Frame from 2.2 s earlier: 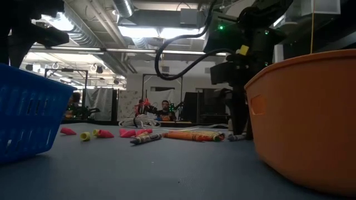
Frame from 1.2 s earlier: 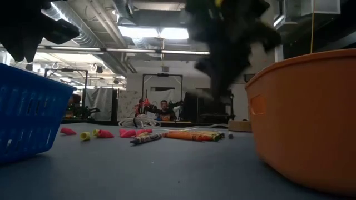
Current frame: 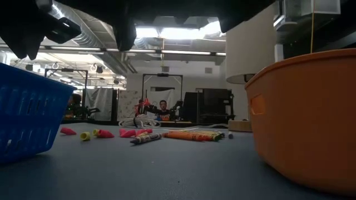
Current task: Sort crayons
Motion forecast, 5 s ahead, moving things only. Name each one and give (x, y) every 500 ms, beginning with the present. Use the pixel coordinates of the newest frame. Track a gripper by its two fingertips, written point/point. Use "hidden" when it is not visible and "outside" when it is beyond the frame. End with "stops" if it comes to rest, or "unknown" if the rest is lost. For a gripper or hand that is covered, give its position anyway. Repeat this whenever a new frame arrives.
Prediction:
robot's left gripper: (31, 60)/(23, 57) (33, 58)/(25, 55) (82, 27)/(76, 24) (132, 29)/(129, 25) (144, 97)/(144, 96) (143, 111)/(145, 109) (146, 107)/(149, 104) (143, 108)/(148, 105) (136, 130)/(141, 127) (138, 133)/(143, 130) (137, 133)/(148, 127)
robot's right gripper: outside outside outside outside (270, 34)/(260, 40) (273, 56)/(265, 59) (272, 59)/(264, 62) (287, 62)/(276, 63) (288, 46)/(278, 48) stops

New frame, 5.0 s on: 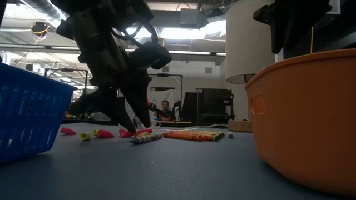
black crayon with gray wrapper: (146, 139) (147, 138) (143, 138) (139, 138) (140, 137) (141, 137) stops
robot's left gripper: (137, 133)/(148, 127) (144, 144)/(156, 137) (140, 147)/(152, 141) (140, 147)/(147, 144) (142, 146)/(149, 143) (149, 144)/(156, 140) (150, 143)/(157, 140) (152, 143)/(159, 140) (152, 143)/(162, 137) (155, 142)/(165, 136) (154, 142)/(160, 139)

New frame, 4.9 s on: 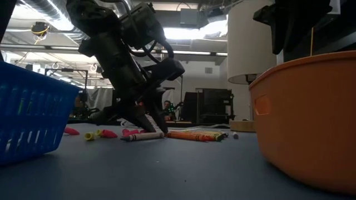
yellow crayon: hidden hidden (146, 134) (162, 103) (193, 38) (201, 44) (192, 99) (182, 154) (165, 156) (157, 157) (159, 157)
robot's left gripper: (154, 142)/(160, 139) (155, 141)/(158, 140) (157, 140)/(157, 140) (173, 104)/(173, 104) (213, 21)/(213, 21) outside outside outside (195, 19)/(189, 9) (188, 50)/(178, 42) (169, 112)/(155, 108)
robot's right gripper: (289, 46)/(278, 48) (289, 46)/(278, 48) (297, 42)/(286, 44) (302, 36)/(292, 41) (258, 32)/(252, 43) (211, 1)/(208, 15) outside outside/(192, 10) outside/(198, 10) outside outside

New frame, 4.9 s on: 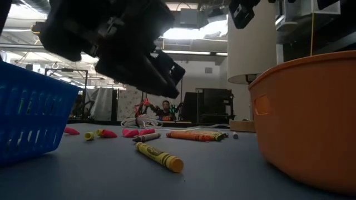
yellow crayon: (159, 157) (159, 157) (159, 157) (159, 157) (158, 157) (164, 157) (172, 158) (167, 159) (171, 159) (179, 154) (191, 142)
robot's left gripper: (176, 97)/(164, 91) (161, 125)/(145, 123) (185, 101)/(173, 95) (204, 99)/(183, 94) (166, 141)/(149, 141) (170, 137)/(157, 137) (175, 129)/(162, 130) (166, 141)/(152, 142) (161, 155)/(147, 156) (158, 156)/(156, 156) (161, 149)/(160, 149)

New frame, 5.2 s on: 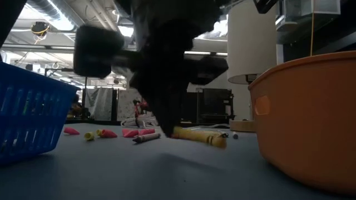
yellow crayon: (196, 137) (209, 74) (308, 13) (326, 17) (345, 22) (345, 15) (348, 14) (346, 4) (335, 11) (328, 14) (327, 16)
robot's left gripper: (172, 132)/(172, 132) (187, 78)/(187, 78) (291, 21)/(291, 21) outside (346, 31)/(346, 31) (338, 29)/(338, 29) (347, 29)/(347, 29) (348, 11)/(348, 11) outside outside (328, 10)/(329, 9)
robot's right gripper: outside outside outside outside outside outside outside outside outside outside/(322, 4) outside/(312, 10)

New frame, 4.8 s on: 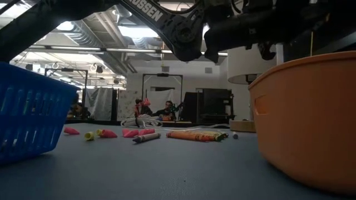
yellow crayon: (328, 14) (325, 19) (332, 22) hidden hidden hidden hidden hidden hidden hidden hidden
robot's left gripper: (333, 3)/(334, 2) (326, 12)/(327, 11) (325, 14)/(329, 10) (326, 48)/(335, 41) (327, 52)/(335, 45) (309, 48)/(314, 43) (214, 67)/(216, 63) (150, 102)/(152, 102) (146, 131)/(149, 132) (153, 136)/(158, 137) (150, 144)/(154, 145)
robot's right gripper: outside/(314, 9) (315, 5)/(314, 6) (318, 9)/(317, 10) outside outside (354, 42)/(352, 51) (323, 33)/(322, 42) (292, 52)/(293, 58) (276, 89)/(278, 92) (264, 93)/(267, 96) (259, 88)/(261, 92)

